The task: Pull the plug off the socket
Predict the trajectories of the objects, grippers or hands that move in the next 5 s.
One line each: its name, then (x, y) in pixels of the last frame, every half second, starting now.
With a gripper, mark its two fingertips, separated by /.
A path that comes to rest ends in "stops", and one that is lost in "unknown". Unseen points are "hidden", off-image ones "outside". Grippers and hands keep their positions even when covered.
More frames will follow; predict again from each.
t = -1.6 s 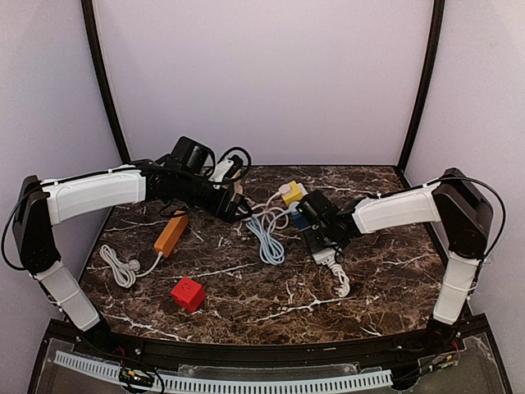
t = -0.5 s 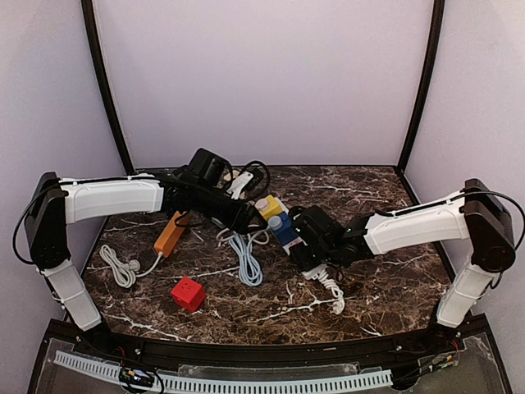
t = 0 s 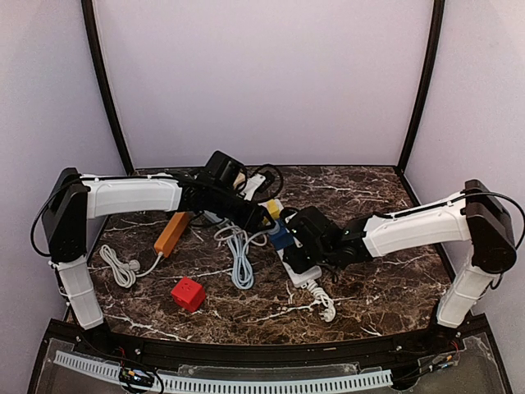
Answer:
white power strip: (290, 242) (290, 242) (290, 242) (290, 242) (286, 244) (277, 249) (274, 249) (273, 248) (273, 245) (277, 244) (279, 243)
blue cube adapter: (281, 234) (281, 234) (281, 234) (280, 234) (276, 235) (265, 240) (262, 239) (260, 238) (260, 236) stops
yellow cube adapter: (269, 212) (270, 211) (270, 211) (270, 212) (266, 214) (256, 217) (251, 219) (249, 218) (247, 215) (250, 215) (252, 214)
light blue cable with plug: (244, 258) (244, 258) (244, 258) (243, 258) (239, 260) (229, 263) stops
pale pink cable with plug: (241, 233) (241, 233) (241, 233) (241, 233) (237, 235) (228, 238) stops
robot's left gripper: (264, 220)/(274, 226) (263, 223)/(276, 231) (271, 223)/(281, 230) (273, 226)/(278, 230) (268, 231)/(273, 235) (256, 230)/(261, 233) (252, 229)/(257, 232) stops
robot's right gripper: (286, 257)/(302, 249) (287, 252)/(287, 252) (295, 251)/(300, 248) (302, 249)/(307, 247) (298, 244)/(318, 239) (290, 257)/(311, 254) (278, 264)/(293, 266) (281, 262)/(289, 265) (283, 257)/(290, 259) (284, 255)/(292, 258) (287, 254)/(295, 257)

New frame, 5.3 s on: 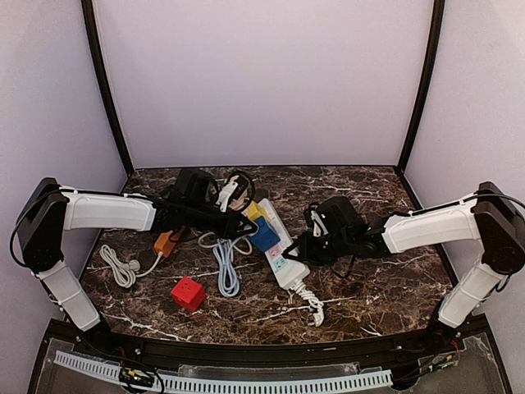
white power strip: (280, 242) (280, 242) (284, 241) (292, 239) (299, 236) (311, 233) (317, 234) (322, 238) (321, 238) (320, 237) (313, 240)
blue cube adapter: (263, 235) (263, 234) (264, 231) (265, 227) (262, 221) (249, 208) (239, 222) (253, 195) (258, 205) (258, 212) (253, 211)
yellow cube adapter: (253, 213) (252, 212) (258, 211) (272, 210) (280, 209) (294, 207) (298, 209) (303, 212) (302, 211) (301, 211) (289, 216)
light blue cable with plug: (229, 263) (230, 262) (232, 260) (235, 258) (233, 253) (223, 244) (214, 254) (229, 230) (234, 237) (235, 241) (233, 241)
pale pink cable with plug: (226, 238) (227, 237) (234, 237) (247, 236) (256, 231) (267, 224) (270, 225) (268, 227) (270, 227) (271, 228) (259, 235)
robot's left gripper: (250, 225)/(255, 228) (249, 223)/(253, 224) (249, 223)/(253, 225) (251, 219)/(254, 221) (250, 214)/(254, 215) (230, 204)/(234, 205) (224, 215)/(229, 215) (238, 188)/(243, 188) (240, 200)/(246, 200) (235, 196)/(255, 194) (236, 176)/(255, 184)
robot's right gripper: (288, 254)/(296, 256) (290, 254)/(297, 255) (290, 253)/(297, 256) (300, 249)/(307, 252) (304, 248)/(311, 251) (317, 245)/(325, 248) (324, 246)/(331, 249) (328, 250)/(335, 253) (327, 251)/(334, 253) (325, 251)/(332, 253) (321, 251)/(328, 252)

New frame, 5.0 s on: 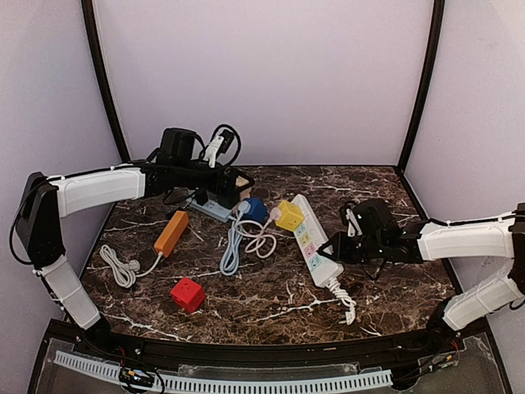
white power strip: (313, 240) (295, 242) (291, 242) (290, 242) (290, 243) (286, 252) (283, 261) (285, 261) (288, 260) stops
blue cube adapter: (253, 211) (239, 217) (232, 218) (231, 218) (230, 218) (233, 221) (236, 224) stops
yellow cube adapter: (289, 216) (266, 222) (261, 222) (260, 222) (260, 223) (257, 231) (253, 239) stops
light blue cable with plug: (233, 241) (213, 249) (210, 252) (209, 252) (209, 253) stops
pale pink cable with plug: (259, 235) (235, 247) (231, 249) (231, 250) (231, 252) (226, 259) (222, 266) stops
robot's left gripper: (236, 176)/(255, 184) (255, 197)/(272, 217) (248, 207)/(267, 226) (249, 217)/(264, 232) (250, 218)/(261, 229) (245, 224)/(255, 235) (243, 231)/(251, 244) stops
robot's right gripper: (321, 251)/(328, 252) (310, 252)/(316, 253) (305, 252)/(312, 252) (305, 252)/(311, 252) (305, 254)/(311, 253) (285, 238)/(305, 237) (271, 246)/(288, 243) (272, 250)/(281, 249) (274, 250)/(282, 249) (277, 250)/(285, 249) (278, 245)/(286, 244)

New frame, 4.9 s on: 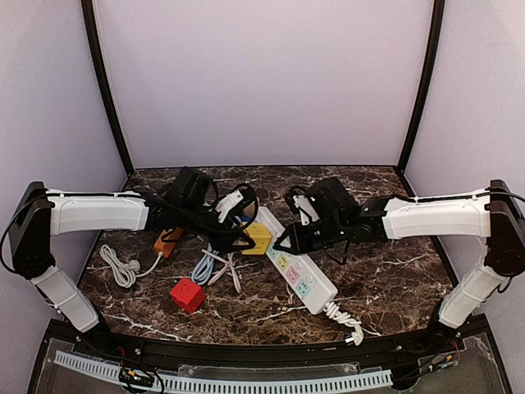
white power strip: (290, 259) (298, 258) (307, 260) (317, 256) (338, 246) (340, 248) (341, 250) stops
pale pink cable with plug: (224, 264) (226, 265) (226, 264) (228, 265) (230, 266) (230, 267) (230, 267) (231, 268) stops
robot's left gripper: (245, 231)/(252, 243) (247, 230)/(255, 243) (246, 228)/(254, 241) (247, 228)/(255, 241) (254, 233)/(263, 244) (255, 234)/(265, 245) (255, 234)/(265, 245) (251, 234)/(261, 245) (251, 230)/(260, 243) (253, 233)/(261, 247) (249, 235)/(258, 249)
robot's right gripper: (278, 246)/(285, 245) (287, 244)/(295, 244) (297, 247)/(305, 247) (309, 240)/(318, 240) (331, 232)/(338, 233) (327, 233)/(335, 234) (328, 233)/(347, 238) (335, 222)/(362, 228) (297, 219)/(323, 226) (254, 231)/(278, 237) (249, 238)/(273, 240)

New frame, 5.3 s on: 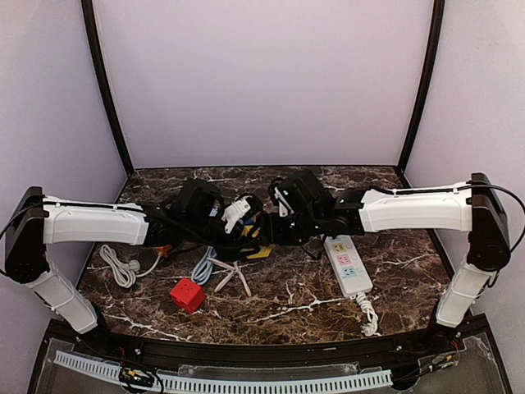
yellow cube adapter: (256, 242) (254, 243) (253, 245) (265, 240) (273, 236) (277, 232) (274, 233) (270, 234) stops
pale pink cable with plug: (232, 272) (231, 272) (229, 272) (241, 269) (249, 266) stops
robot's left gripper: (249, 235)/(258, 249) (246, 236)/(255, 250) (244, 237)/(254, 251) (244, 227)/(260, 253) (246, 215)/(262, 242) (253, 230)/(262, 242) (255, 235)/(262, 244) (255, 237)/(260, 244) (255, 238)/(260, 244) (254, 237)/(259, 243) (251, 237)/(256, 243)
robot's right gripper: (250, 238)/(272, 239) (246, 239)/(268, 240) (244, 241)/(264, 242) (251, 239)/(267, 240) (276, 226)/(292, 227) (271, 227)/(287, 228) (268, 228)/(284, 228) (265, 229)/(281, 229) stops

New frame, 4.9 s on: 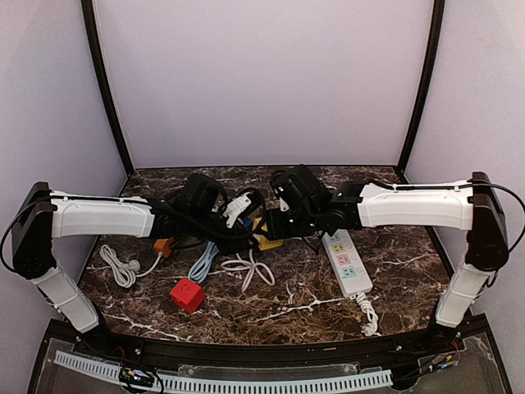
yellow cube adapter: (267, 234) (268, 233) (269, 232) (273, 231) (274, 230) (256, 220) (256, 223) (260, 226) (262, 228) (263, 227) (265, 225)
pale pink cable with plug: (249, 265) (250, 265) (250, 265) (250, 263) (250, 263) (237, 257) (238, 258) (238, 259) (239, 260) (240, 259) (243, 258)
robot's left gripper: (251, 237)/(256, 243) (251, 237)/(256, 243) (253, 237)/(257, 241) (254, 233)/(259, 238) (254, 232)/(259, 238) (240, 225)/(245, 229) (243, 228)/(248, 232) (246, 230)/(251, 235) stops
robot's right gripper: (263, 228)/(281, 226) (264, 230)/(280, 228) (264, 227)/(279, 224) (269, 223)/(286, 223) (269, 223)/(284, 223) (272, 237)/(298, 237) (257, 232)/(282, 233) (261, 233)/(280, 234) (261, 233)/(276, 234) (262, 235)/(277, 233) (265, 232)/(280, 230)

